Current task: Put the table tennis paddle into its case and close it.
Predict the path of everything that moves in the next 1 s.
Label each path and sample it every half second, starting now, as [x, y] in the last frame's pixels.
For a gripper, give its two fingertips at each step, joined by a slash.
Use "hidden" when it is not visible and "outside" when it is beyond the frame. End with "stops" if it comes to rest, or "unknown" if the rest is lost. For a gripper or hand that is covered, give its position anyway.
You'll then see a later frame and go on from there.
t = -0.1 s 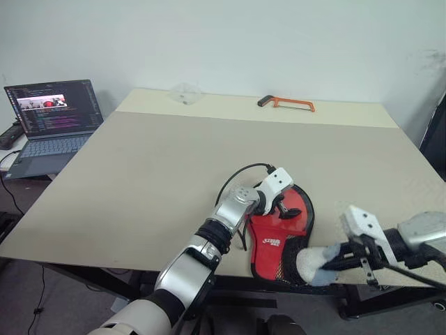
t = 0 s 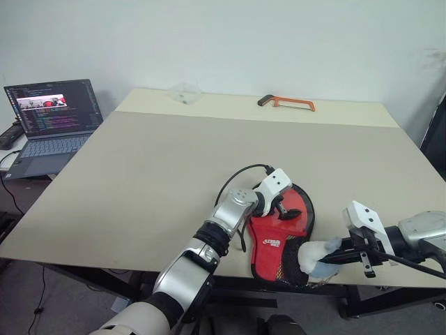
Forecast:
white and blue plush toy: [320, 259] [325, 253] [330, 251]
left gripper: [301, 212]/[298, 209] [263, 207]/[255, 181] [176, 204]/[171, 173]
right gripper: [318, 261]/[321, 254] [325, 253]/[323, 224] [392, 235]/[397, 206]

